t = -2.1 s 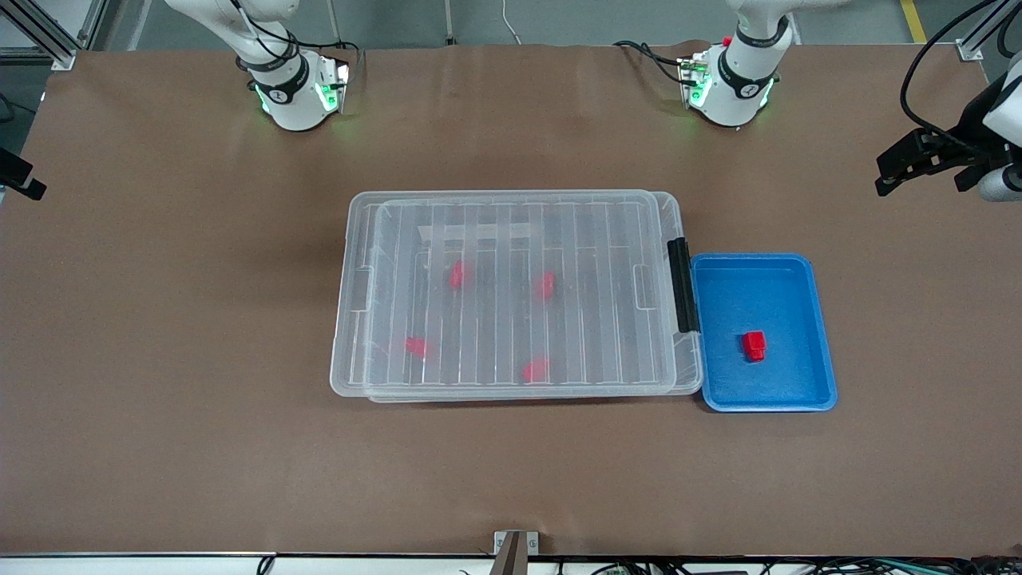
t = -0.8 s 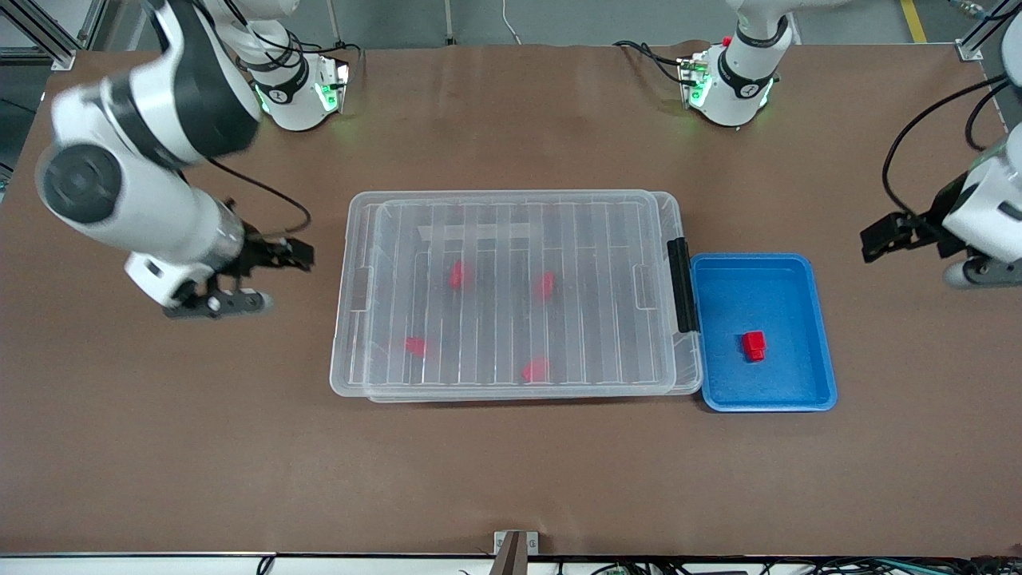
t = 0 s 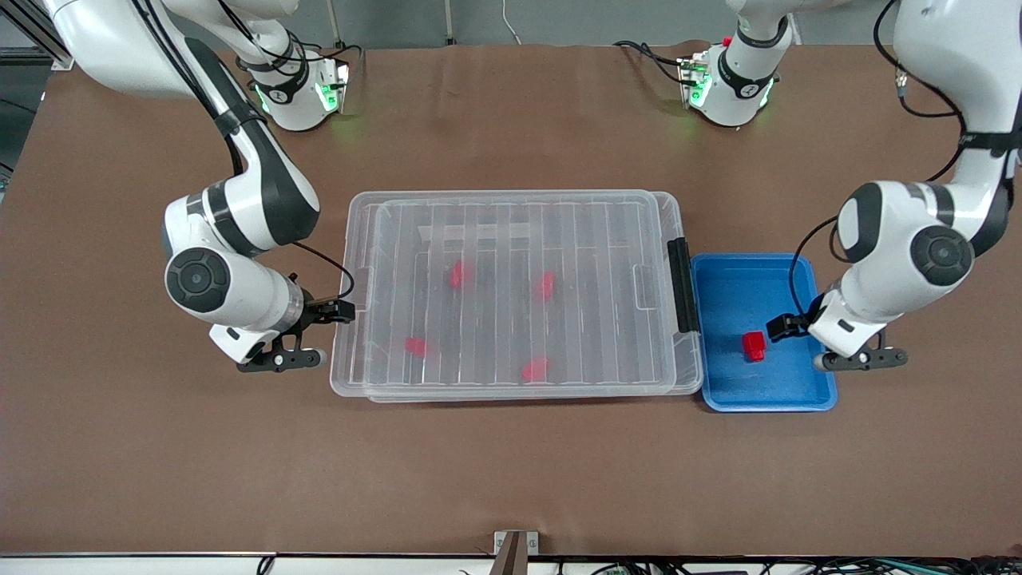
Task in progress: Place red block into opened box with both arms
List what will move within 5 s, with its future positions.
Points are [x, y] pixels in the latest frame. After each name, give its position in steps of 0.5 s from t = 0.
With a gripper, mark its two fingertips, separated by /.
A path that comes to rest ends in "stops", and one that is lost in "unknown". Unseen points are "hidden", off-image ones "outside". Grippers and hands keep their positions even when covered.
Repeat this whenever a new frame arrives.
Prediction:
clear plastic lid: [503, 292] [485, 292] [461, 292] [429, 292] [405, 292] stops
red block: [754, 345] [754, 345] [757, 347] [766, 351] [755, 347] [692, 319] [644, 297] hidden hidden hidden hidden
robot's left gripper: [775, 338]/[822, 335] [753, 349]/[789, 347] [745, 348]/[773, 347] [748, 351]/[764, 350] [756, 345]/[774, 344] [687, 309]/[705, 306] [620, 294]/[638, 291] [599, 302]/[616, 300] [594, 303]/[610, 302] [594, 306]/[616, 305] [594, 312]/[639, 309]
robot's right gripper: [298, 322]/[346, 317] [292, 324]/[340, 319] [260, 326]/[308, 320] [226, 326]/[274, 316] [198, 326]/[247, 313] [180, 321]/[232, 310] [58, 278]/[124, 288] outside/[16, 219] outside/[10, 206] stops

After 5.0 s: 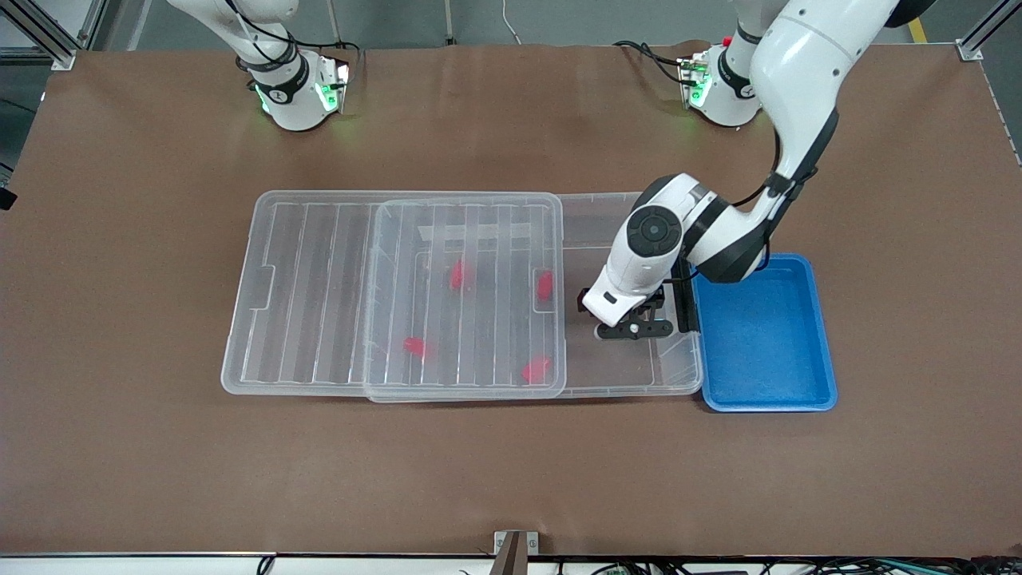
clear plastic lid: [398, 294] [398, 294] [398, 294] [399, 294] [400, 294] [410, 294] [446, 292] [480, 292] [497, 292] stops
robot's left gripper: [592, 312]/[636, 310] [636, 314]/[688, 310] [712, 312]/[774, 305] [801, 269]/[870, 263] [866, 208]/[939, 206] [865, 182]/[937, 179] stops
robot's right gripper: outside/[10, 203] outside/[11, 204] [18, 241]/[53, 239] [175, 288]/[176, 288] [218, 303]/[218, 303] [249, 301]/[250, 301] [286, 297]/[286, 297] [318, 293]/[318, 293] [334, 293]/[335, 293] [341, 294]/[341, 294] [327, 297]/[336, 296]

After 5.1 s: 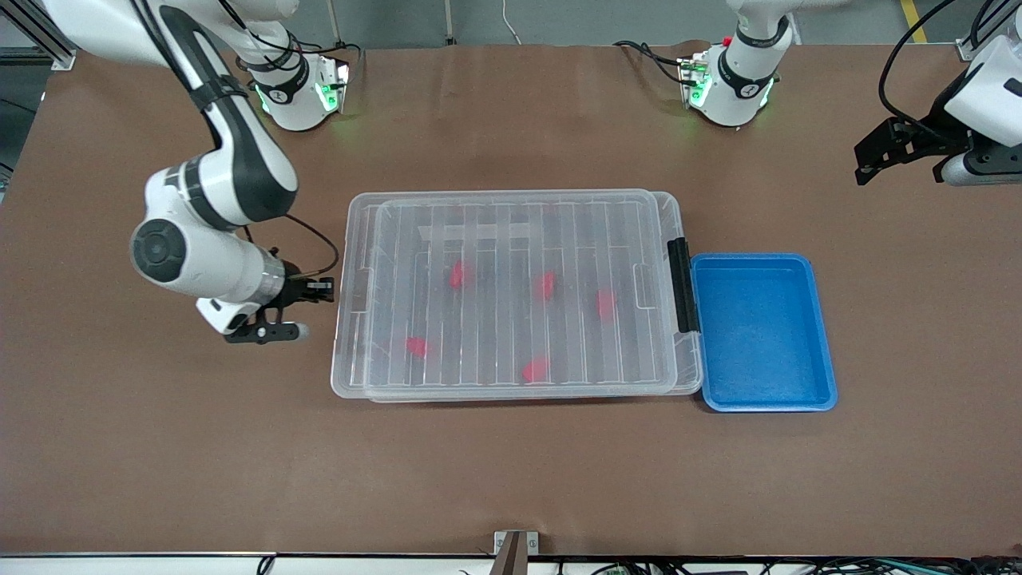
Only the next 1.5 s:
robot's right gripper: [320, 297]/[332, 296] [127, 272]/[178, 281] outside/[54, 196] outside/[43, 192]

